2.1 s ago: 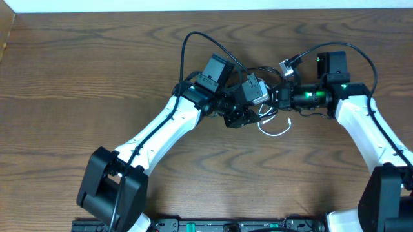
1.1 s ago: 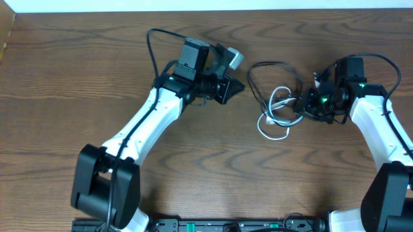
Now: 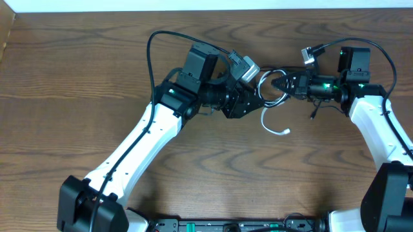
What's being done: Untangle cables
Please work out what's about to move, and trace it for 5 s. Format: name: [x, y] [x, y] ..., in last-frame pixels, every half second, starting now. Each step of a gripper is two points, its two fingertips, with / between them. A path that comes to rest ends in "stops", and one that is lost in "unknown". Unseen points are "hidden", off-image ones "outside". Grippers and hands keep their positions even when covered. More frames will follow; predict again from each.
white cable: [273, 97] [268, 95] [267, 98] [265, 104] [261, 115] [259, 108] [254, 99] [235, 101] [236, 111] [244, 115] [238, 114]
long black cable: [281, 87] [274, 90] [272, 93] [269, 97] [266, 104] [266, 101] [260, 97] [241, 97] [233, 102] [236, 106] [236, 105]
short black cable: [274, 88] [270, 90] [269, 93] [267, 98] [263, 108] [261, 104] [255, 96] [237, 98] [231, 106] stops
robot's left gripper: [256, 93]/[264, 104] [255, 89]/[264, 99] [250, 72]/[267, 84] [250, 71]/[267, 83] [198, 40]/[219, 42] [219, 72]/[239, 77] [237, 83]/[258, 92] [209, 50]/[235, 56] [162, 40]/[188, 37] [160, 84]/[186, 86] [174, 84]/[200, 96]
robot's right gripper: [272, 82]/[272, 82] [269, 87]/[269, 87] [268, 93]/[268, 93] [261, 95]/[261, 95] [261, 112]/[261, 112] [260, 103]/[260, 103] [254, 91]/[254, 91] [240, 98]/[240, 98] [240, 117]/[240, 117] [265, 105]/[265, 105] [271, 109]/[274, 110]

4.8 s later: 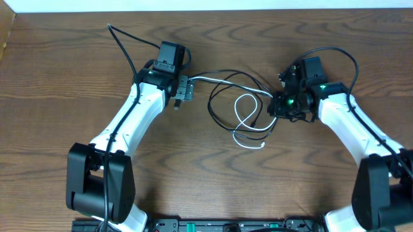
white cable: [242, 110] [234, 119] [232, 120] [231, 118] [231, 99] [232, 74] [281, 62] [335, 47] [381, 42] [391, 53] [385, 57]
robot's left gripper: [156, 80]/[185, 87] [194, 89]/[215, 106] [209, 89]/[227, 100] [178, 78]/[198, 75] [168, 77]/[190, 74] [163, 75]/[186, 72] [161, 76]/[188, 73] [161, 77]/[188, 75] stops
robot's right gripper: [270, 111]/[270, 111] [265, 107]/[276, 109] [262, 93]/[276, 95] [236, 109]/[236, 109] [240, 31]/[240, 31] outside outside outside outside outside [395, 20]/outside

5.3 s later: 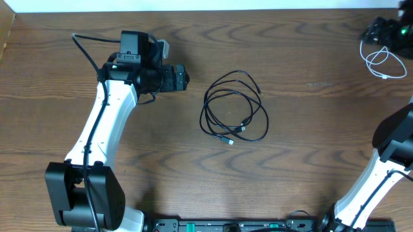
long black cable: [235, 108] [235, 108] [235, 108] [235, 109] [227, 102] [220, 70] [272, 41] [365, 68] [395, 107] [386, 110] [387, 117]
short black cable: [231, 107] [231, 107] [231, 107] [231, 107] [224, 105] [216, 100] stops
robot's left gripper: [161, 80]/[188, 79] [162, 95]/[190, 95] [151, 94]/[177, 90] [152, 94]/[178, 90] stops
robot's right gripper: [360, 37]/[388, 48] [269, 82]/[291, 81] [226, 121]/[240, 113] [218, 132]/[220, 130] [217, 101]/[217, 101] [220, 8]/[220, 8] outside outside outside outside outside

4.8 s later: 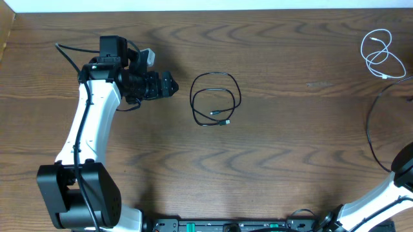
long black cable: [388, 119] [386, 115] [383, 110] stops
short black cable: [216, 100] [216, 100] [216, 100] [216, 100] [216, 100] [217, 103] [243, 83] [348, 42] [395, 108] [399, 113] [399, 113]
robot's left gripper: [152, 92]/[178, 87] [151, 90]/[177, 87] [122, 95]/[150, 86] [115, 97]/[142, 85] [115, 99]/[143, 87] [116, 100]/[143, 87] [116, 100]/[143, 87] [115, 98]/[142, 86] [116, 96]/[143, 84] [123, 92]/[149, 82] [137, 75]/[169, 73]
robot's right gripper: outside outside [283, 58]/[305, 62] [235, 95]/[251, 95] [231, 104]/[244, 104] [241, 106]/[241, 106] [255, 78]/[255, 78] outside outside outside [352, 30]/[391, 34]

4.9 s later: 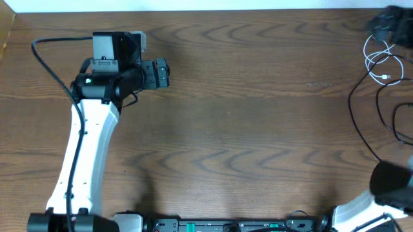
robot's left gripper: [138, 72]/[169, 70] [137, 79]/[169, 77] [137, 79]/[169, 77] [137, 79]/[169, 77] [138, 79]/[169, 77] [138, 79]/[169, 77] [138, 79]/[169, 77] [136, 81]/[168, 78] [109, 107]/[149, 110] [113, 113]/[151, 115] [120, 131]/[154, 131]
robot's right gripper: [367, 25]/[402, 33] [347, 49]/[399, 43] [346, 59]/[398, 53] [326, 62]/[375, 53] [309, 115]/[349, 111] [298, 133]/[333, 128] [295, 134]/[330, 128] stops

